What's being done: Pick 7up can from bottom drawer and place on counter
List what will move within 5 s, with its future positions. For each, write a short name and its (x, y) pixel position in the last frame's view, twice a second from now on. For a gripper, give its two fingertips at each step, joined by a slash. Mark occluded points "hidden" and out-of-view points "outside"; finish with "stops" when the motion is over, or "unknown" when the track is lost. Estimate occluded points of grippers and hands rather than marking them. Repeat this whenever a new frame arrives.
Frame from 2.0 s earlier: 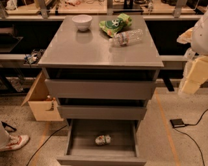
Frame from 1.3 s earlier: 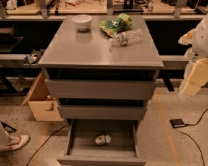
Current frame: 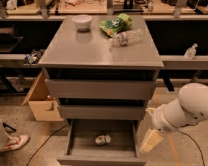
robot gripper: (146, 110)/(142, 152) (144, 113)/(140, 154) (138, 127)/(132, 163) (135, 131)/(125, 163) (130, 133)/(118, 163) (124, 129)/(114, 157) (118, 127)/(109, 153) (116, 129)/(107, 153) (115, 130)/(106, 153) (114, 130)/(104, 153) (112, 130)/(103, 152)

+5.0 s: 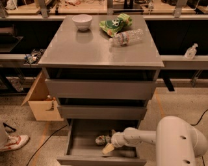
crumpled 7up can: (103, 140) (103, 140) (103, 140) (102, 140) (100, 141) (101, 140) (102, 139) (106, 136) (111, 133) (116, 131) (119, 129)
robot gripper: (112, 130)/(103, 152) (109, 129)/(100, 151) (106, 128)/(98, 151) (104, 130)/(97, 150) (100, 135)/(97, 146) (101, 134)/(98, 145) (102, 134)/(99, 143) (106, 131)/(103, 141) (111, 129)/(108, 139) (116, 126)/(112, 136) (120, 124)/(115, 134)

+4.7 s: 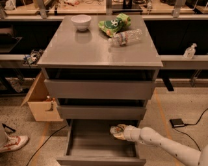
crumpled 7up can: (117, 130) (120, 128) (122, 127) (123, 125) (119, 121) (118, 117) (117, 113) (121, 102) (124, 95) (125, 88) (129, 80)
robot gripper: (118, 125)/(114, 136) (120, 124)/(116, 134) (123, 122)/(119, 132) (124, 119)/(119, 130) (120, 115)/(116, 127) (119, 111)/(115, 124) (118, 106)/(115, 120) (121, 95)/(119, 110) (123, 88)/(122, 102) (124, 82)/(125, 97) (126, 73)/(131, 88)

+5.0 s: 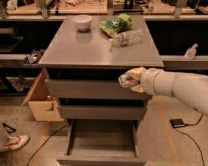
crumpled 7up can: (129, 80) (131, 76) (132, 70) (132, 64) (130, 59) (126, 56) (122, 54) (120, 52) stops
robot gripper: (126, 73)/(131, 88) (128, 68)/(134, 83) (128, 63)/(135, 77) (126, 57)/(136, 70) (123, 54)/(135, 65) (119, 51)/(132, 60) (114, 50)/(128, 57) (112, 49)/(126, 55) (110, 48)/(125, 54) (110, 50)/(125, 54) (110, 47)/(130, 55)

